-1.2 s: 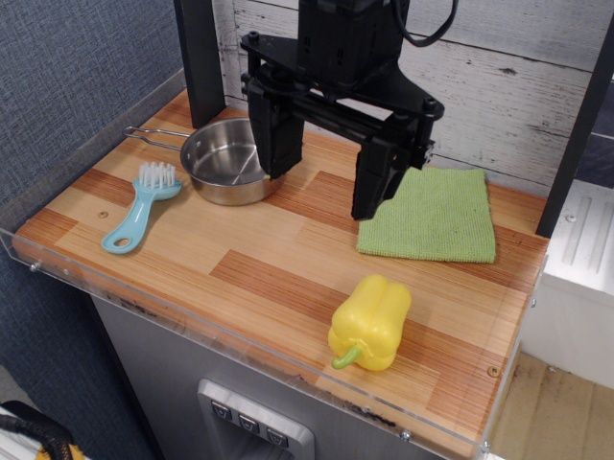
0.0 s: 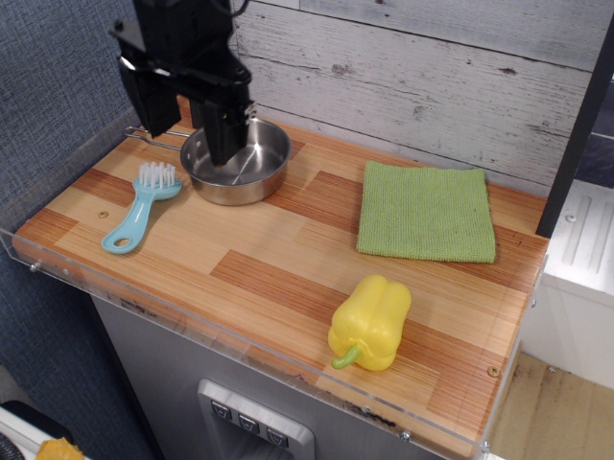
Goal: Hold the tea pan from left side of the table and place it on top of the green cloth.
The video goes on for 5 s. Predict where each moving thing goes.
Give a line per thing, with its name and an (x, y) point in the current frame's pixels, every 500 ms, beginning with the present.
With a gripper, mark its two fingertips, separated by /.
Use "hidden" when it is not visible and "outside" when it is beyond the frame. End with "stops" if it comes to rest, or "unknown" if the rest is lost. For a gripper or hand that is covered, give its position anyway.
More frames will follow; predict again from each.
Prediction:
small steel pan: (232, 161) (232, 161) (232, 161) (232, 161) (227, 168) (200, 171) (181, 130) (274, 82) (389, 102) (411, 150) (405, 177)
light blue brush: (143, 205) (143, 205) (143, 205) (143, 205) (142, 205) (127, 215) (112, 224) stops
black robot gripper: (160, 132)/(222, 162) (187, 161)/(242, 185) (209, 164)/(261, 187) (225, 176)/(276, 197) (234, 195)/(270, 210) (223, 189)/(243, 198) (218, 140)/(229, 146) (318, 100)/(329, 105) (436, 126)/(449, 132) (455, 175)/(468, 182) (444, 203)/(457, 210)

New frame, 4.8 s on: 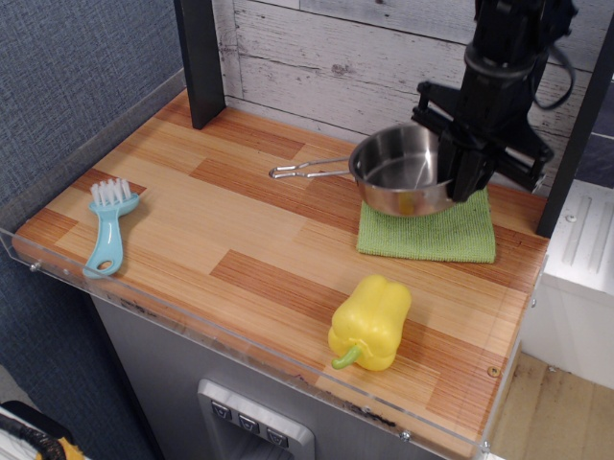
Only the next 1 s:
small steel pan: (405, 170) (406, 185) (413, 188)
black robot gripper: (446, 195)/(460, 201) (443, 210)/(455, 217) (440, 183)/(470, 200)

